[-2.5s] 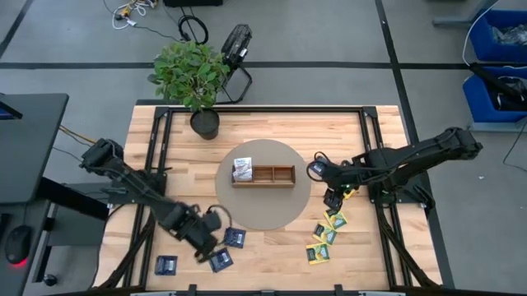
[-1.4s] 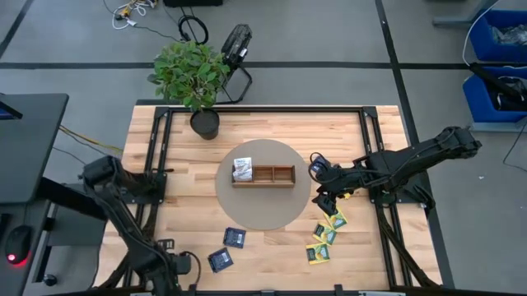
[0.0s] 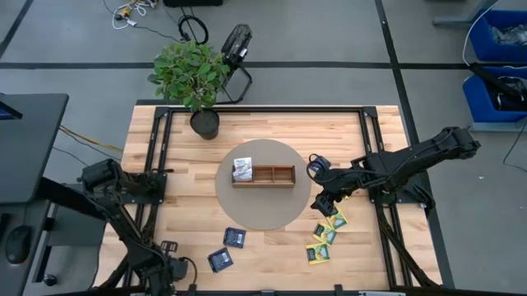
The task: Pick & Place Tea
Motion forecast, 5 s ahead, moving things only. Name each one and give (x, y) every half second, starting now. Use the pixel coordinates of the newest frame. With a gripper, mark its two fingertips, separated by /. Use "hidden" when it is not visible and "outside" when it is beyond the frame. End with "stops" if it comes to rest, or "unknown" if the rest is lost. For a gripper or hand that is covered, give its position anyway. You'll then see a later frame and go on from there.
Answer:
robot's left gripper: (168, 272)/(166, 277) (173, 270)/(173, 271) (193, 254)/(192, 258) (194, 254)/(191, 266) (195, 253)/(192, 267) (200, 261)/(200, 263) (196, 253)/(195, 256) (193, 245)/(192, 254) (190, 242)/(187, 257) (195, 240)/(191, 256) (196, 239)/(194, 252)

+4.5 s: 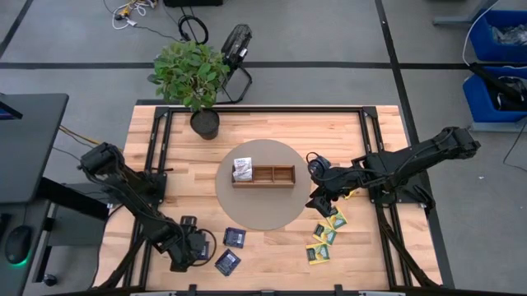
dark blue tea bag: (199, 250) hidden hidden hidden (224, 211) (230, 201) (237, 174) (242, 173) (251, 167) (254, 166) (260, 160)
robot's left gripper: (195, 240)/(191, 256) (196, 239)/(194, 252) (193, 242)/(193, 242) (198, 230)/(198, 230) (218, 211)/(218, 211) (224, 199)/(224, 199) (232, 170)/(232, 170) (238, 168)/(238, 168) (246, 163)/(246, 163) stops
robot's right gripper: (306, 206)/(310, 197) (306, 206)/(310, 197) (304, 204)/(308, 195) (297, 201)/(301, 192) (290, 199)/(293, 191) (289, 199)/(291, 192) (284, 191)/(284, 187) (276, 173)/(277, 166) (262, 177)/(263, 163) (261, 172)/(262, 164) (261, 169)/(261, 169)

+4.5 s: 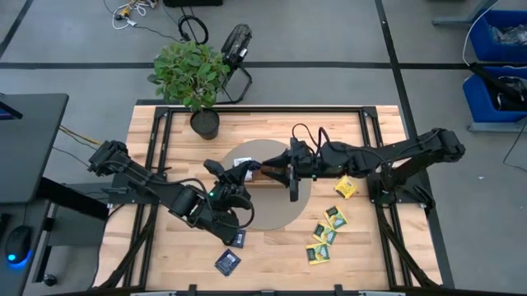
dark blue tea bag: (254, 166) (260, 160) (266, 153) (271, 148) stops
robot's left gripper: (248, 162)/(248, 162) (248, 162)/(249, 162) (246, 167)/(249, 171) (249, 165)/(253, 170) (255, 164)/(258, 162) (264, 142)/(266, 139) (262, 138)/(264, 136) (256, 147)/(259, 144) (259, 147)/(262, 144) (259, 145)/(262, 142) (264, 144)/(267, 142)
robot's right gripper: (261, 172)/(262, 164) (261, 169)/(261, 169) (275, 154)/(275, 154) (285, 146)/(285, 146) (287, 146)/(287, 146) (285, 152)/(285, 152) stops

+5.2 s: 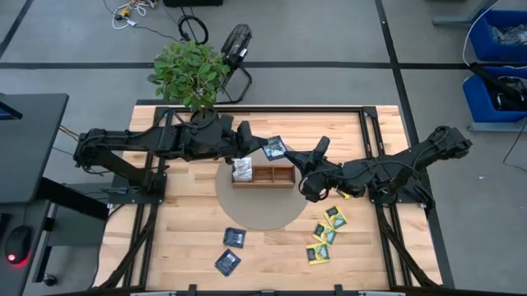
dark blue tea bag: (274, 148) (269, 153) (263, 158) (262, 166) (264, 173) (266, 175) (266, 178) (265, 182) (264, 181) (266, 179) (262, 173)
robot's left gripper: (266, 143)/(267, 141) (267, 142)/(267, 142) (264, 151)/(264, 151) (256, 159)/(256, 159) (261, 169)/(261, 169) (262, 173)/(262, 173) (262, 177)/(262, 177) (262, 177)/(262, 177) (260, 174)/(261, 175) (248, 176)/(252, 183) (233, 178)/(238, 184)
robot's right gripper: (285, 153)/(285, 153) (284, 157)/(284, 156) (282, 171)/(285, 159) (284, 172)/(286, 160) (284, 183)/(284, 174) (275, 178)/(275, 167) (272, 183)/(271, 171) (270, 180)/(270, 177) (271, 177)/(271, 177) (271, 175)/(271, 175) (264, 172)/(264, 172)

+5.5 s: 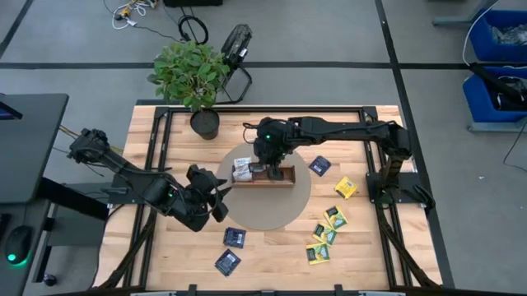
robot's left gripper: (227, 181)/(232, 187) (226, 180)/(231, 186) (226, 180)/(231, 186) (227, 180)/(232, 186) (227, 180)/(232, 186) (227, 180)/(232, 186) (227, 180)/(232, 186) (226, 179)/(231, 185) (224, 191)/(229, 197) (223, 197)/(227, 202) (223, 225)/(227, 229)
robot's right gripper: (260, 164)/(260, 164) (263, 170)/(263, 170) (266, 167)/(266, 167) (265, 163)/(265, 163) (265, 163)/(265, 163) (266, 164)/(266, 164) (266, 167)/(266, 163) (269, 158)/(270, 151) (273, 154)/(275, 146) (273, 180)/(276, 171) (274, 208)/(279, 200)

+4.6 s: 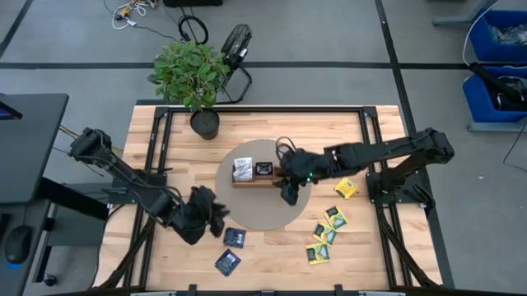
dark blue tea bag: (235, 238) (235, 238) (235, 238) (235, 238) (235, 238) hidden hidden hidden (235, 227) (237, 228) (240, 226)
robot's left gripper: (225, 206)/(230, 211) (222, 227)/(226, 230) (228, 236)/(236, 238) (230, 230)/(239, 234) (228, 230)/(237, 235) (226, 232)/(235, 237) (226, 230)/(230, 233) (230, 229)/(230, 229) (229, 223)/(229, 223) (234, 219)/(234, 219) (238, 218)/(238, 218)
robot's right gripper: (273, 184)/(277, 176) (275, 213)/(279, 205) (273, 230)/(276, 220) (274, 236)/(276, 226) (274, 236)/(276, 226) (274, 236)/(276, 226) (274, 236)/(276, 225) (274, 236)/(276, 225) (274, 236)/(275, 225) (271, 228)/(273, 218) (263, 221)/(262, 211)

